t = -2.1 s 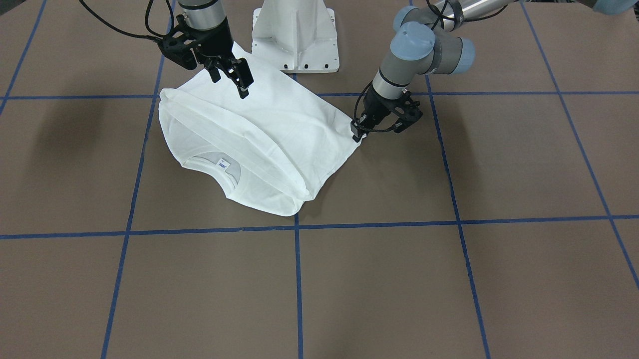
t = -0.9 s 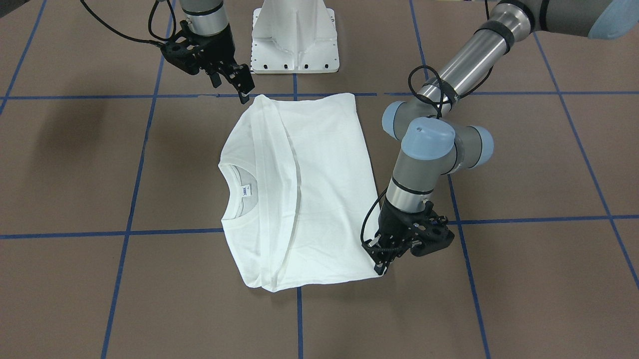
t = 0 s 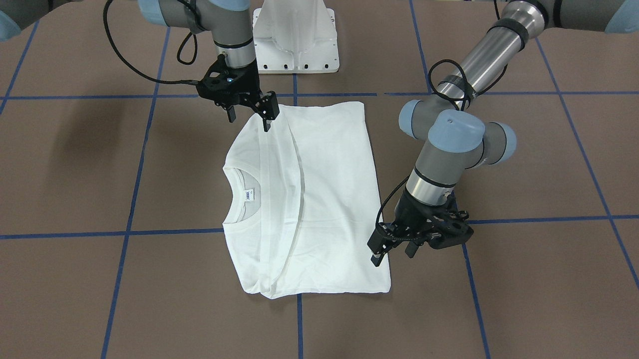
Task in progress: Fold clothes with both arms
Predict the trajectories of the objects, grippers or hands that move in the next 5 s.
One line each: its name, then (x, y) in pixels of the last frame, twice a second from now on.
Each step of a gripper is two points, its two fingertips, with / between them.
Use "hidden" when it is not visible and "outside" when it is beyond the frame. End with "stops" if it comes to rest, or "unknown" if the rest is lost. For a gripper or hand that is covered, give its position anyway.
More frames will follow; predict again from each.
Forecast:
robot's left gripper: (406, 258)/(375, 266) (427, 241)/(396, 245) (432, 239)/(401, 243) (432, 239)/(401, 243) (430, 237)/(399, 241) stops
robot's right gripper: (266, 129)/(234, 121) (287, 148)/(252, 147) (306, 165)/(272, 165) (287, 169)/(254, 168) (225, 148)/(188, 147) (241, 134)/(206, 128) (269, 115)/(244, 103) (267, 119)/(251, 105) (266, 125)/(253, 112) (263, 124)/(255, 116) (261, 120)/(260, 119)

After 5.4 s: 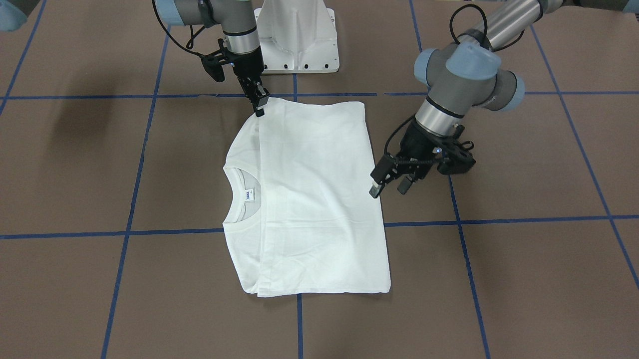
white T-shirt: (308, 200) (308, 200) (308, 199) (308, 199) (308, 199) (307, 198) (305, 179) (302, 163) (298, 153) (302, 172) (306, 192)
robot's left gripper: (399, 192)/(373, 195) (366, 123)/(348, 126) (362, 107)/(343, 112) (364, 101)/(345, 109) (358, 106)/(347, 111) (351, 103)/(351, 104) (348, 86)/(347, 86) (343, 63)/(343, 63) (342, 70)/(341, 70) (358, 119)/(357, 119) (368, 183)/(367, 183)
robot's right gripper: (260, 116)/(259, 115) (257, 114)/(256, 113) (257, 113)/(257, 112) (258, 112)/(257, 111) (258, 112)/(257, 111) (258, 111)/(258, 111) (257, 96)/(257, 95) (255, 73)/(254, 72) (248, 78)/(247, 77) (252, 133)/(251, 132) (265, 196)/(264, 195)

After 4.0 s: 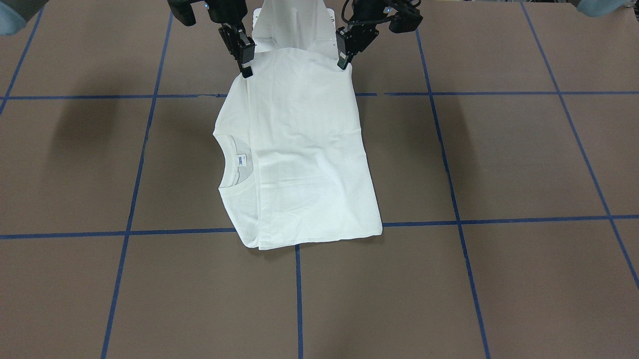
white T-shirt: (298, 153) (302, 173) (307, 193) (310, 211) stops
robot's left gripper: (342, 70)/(341, 70) (358, 120)/(358, 120) (368, 184)/(367, 184) (385, 235)/(384, 236) (432, 254)/(406, 263) (485, 257)/(449, 258) (597, 251)/(554, 240) outside outside outside outside
robot's right gripper: (248, 78)/(248, 78) (252, 134)/(251, 134) (265, 196)/(264, 195) (263, 227)/(261, 226) (231, 264)/(208, 249) (170, 273)/(135, 259) (56, 264)/(12, 264) outside outside outside outside

